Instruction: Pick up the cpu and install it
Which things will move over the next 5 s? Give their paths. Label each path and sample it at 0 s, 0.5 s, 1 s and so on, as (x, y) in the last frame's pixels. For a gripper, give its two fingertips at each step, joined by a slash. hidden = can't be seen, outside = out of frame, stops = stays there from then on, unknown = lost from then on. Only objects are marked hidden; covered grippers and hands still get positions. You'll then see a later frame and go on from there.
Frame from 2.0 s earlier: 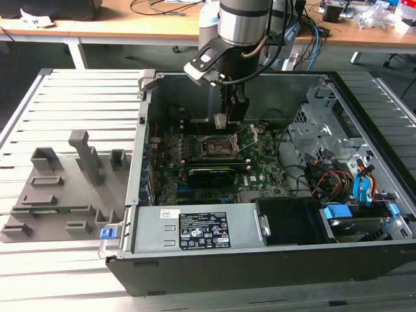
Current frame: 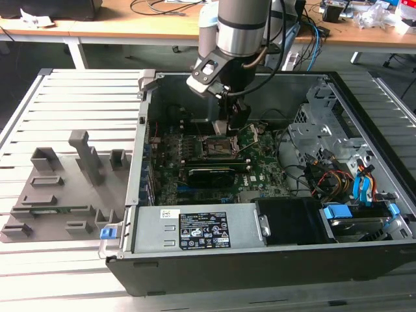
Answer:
silver square CPU: (224, 127) (224, 129) (223, 130) (223, 131) (223, 132) (223, 133) (222, 135) (221, 136) stops
gripper: (229, 139)/(223, 125) (229, 140)/(223, 126) (229, 141)/(223, 128) (229, 143)/(223, 129) (228, 144)/(223, 130) (228, 145)/(222, 132) (228, 146)/(222, 132) (227, 147)/(221, 134) (226, 148)/(221, 134) stops

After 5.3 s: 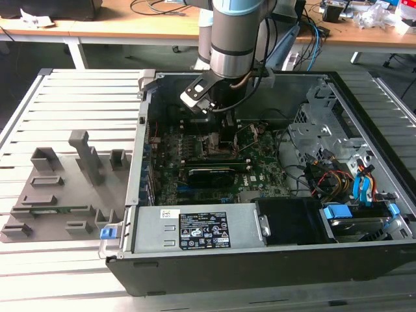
gripper: (222, 150)/(219, 137) (221, 153)/(218, 140) (221, 155)/(218, 142) stops

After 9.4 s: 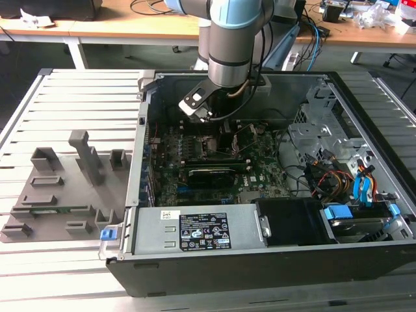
gripper: (221, 156)/(218, 140) (221, 156)/(218, 141) (221, 155)/(218, 142) (221, 155)/(218, 142) (221, 155)/(218, 142) (221, 156)/(218, 142) (221, 155)/(218, 140) (222, 148)/(219, 136) (221, 139)/(220, 138) (221, 136)/(221, 136) (221, 135)/(221, 134)

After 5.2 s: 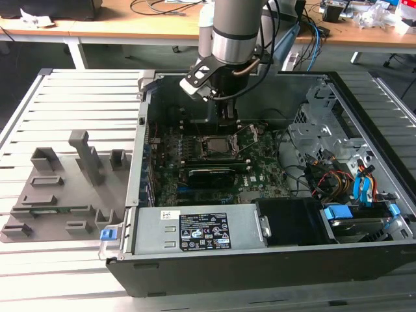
gripper: (221, 134)/(221, 134) (221, 133)/(221, 133) (222, 128)/(222, 128) (222, 123)/(222, 122) (223, 121)/(223, 121) (223, 121)/(223, 121) (223, 121)/(223, 121) (227, 122)/(227, 121) (235, 121)/(234, 121) (242, 121)/(242, 121) (250, 121)/(250, 121)

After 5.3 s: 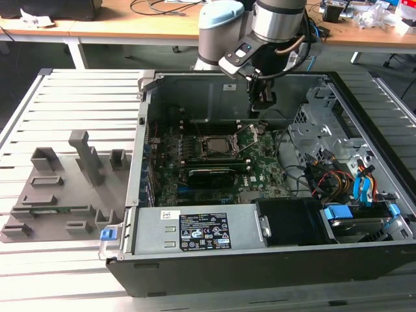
gripper: (252, 121)/(252, 121) (257, 121)/(257, 121) (262, 121)/(262, 120) (271, 120)/(271, 120) (280, 120)/(280, 120) (285, 119)/(284, 119) (275, 124)/(274, 124) (269, 130)/(269, 129) (261, 135)/(261, 135) stops

